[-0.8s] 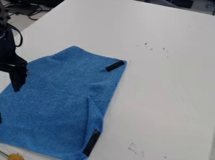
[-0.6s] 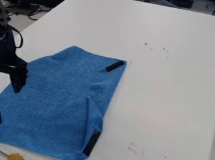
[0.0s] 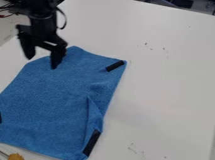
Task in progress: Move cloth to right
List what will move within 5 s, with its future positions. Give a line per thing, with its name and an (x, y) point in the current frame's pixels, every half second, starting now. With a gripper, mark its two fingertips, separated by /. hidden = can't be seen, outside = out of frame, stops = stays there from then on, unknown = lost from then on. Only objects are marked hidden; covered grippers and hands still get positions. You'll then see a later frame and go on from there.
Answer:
gripper: (29, 59)/(54, 68) (74, 59)/(98, 68) (109, 70)/(132, 76) (109, 65)/(131, 71) (109, 59)/(130, 65) (110, 61)/(126, 65) (111, 68)/(121, 69) (112, 73)/(116, 72) (113, 64)/(117, 64) (120, 65)/(123, 67) (112, 72)/(127, 76)

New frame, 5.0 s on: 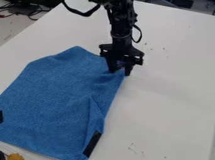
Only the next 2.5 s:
gripper: (112, 72)/(127, 76) (108, 69)/(126, 73) (105, 66)/(124, 71) (105, 67)/(121, 71) (108, 69)/(117, 71) (111, 70)/(114, 70)

